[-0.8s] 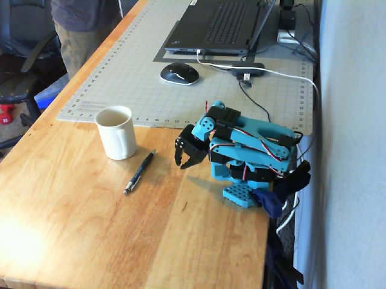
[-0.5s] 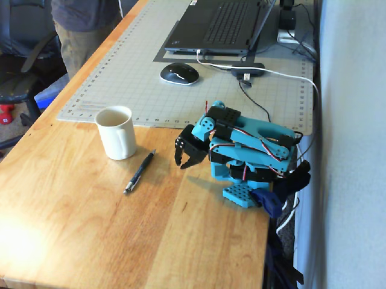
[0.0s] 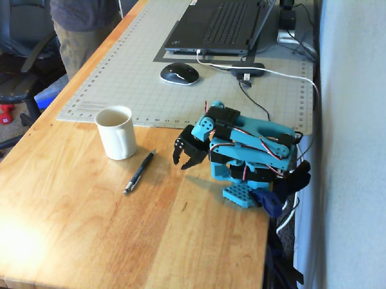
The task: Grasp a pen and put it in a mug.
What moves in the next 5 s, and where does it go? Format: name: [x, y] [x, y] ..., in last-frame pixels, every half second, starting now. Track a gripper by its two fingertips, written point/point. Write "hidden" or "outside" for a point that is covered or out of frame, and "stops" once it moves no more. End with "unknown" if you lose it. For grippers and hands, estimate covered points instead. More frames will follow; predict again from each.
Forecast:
black and silver pen: [139, 172] [139, 172] [139, 172] [139, 172] [139, 172] [139, 172] [139, 172] [143, 172] [138, 171] [123, 160] [105, 122]
gripper: [181, 169]/[178, 167] [176, 167]/[169, 163] [157, 160]/[143, 155] [133, 178]/[119, 172] [125, 177]/[111, 170] [135, 183]/[121, 177] [141, 189]/[128, 184] [141, 189]/[136, 187] [139, 188]/[134, 186] [119, 180]/[112, 178] [86, 132]/[84, 125]

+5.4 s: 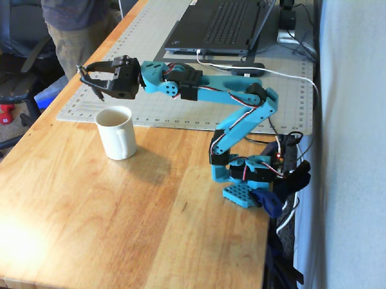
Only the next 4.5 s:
black and silver pen: [91, 84] [110, 99] [109, 114] [113, 125] [112, 128] [113, 131] stops
gripper: [80, 78]/[81, 71] [96, 94]/[98, 88] [98, 110]/[99, 104] [103, 114]/[105, 108] [102, 102]/[103, 98] [110, 114]/[110, 113] [157, 147]/[157, 147] [169, 164]/[168, 163] [179, 170]/[178, 170] [179, 170]/[178, 170]

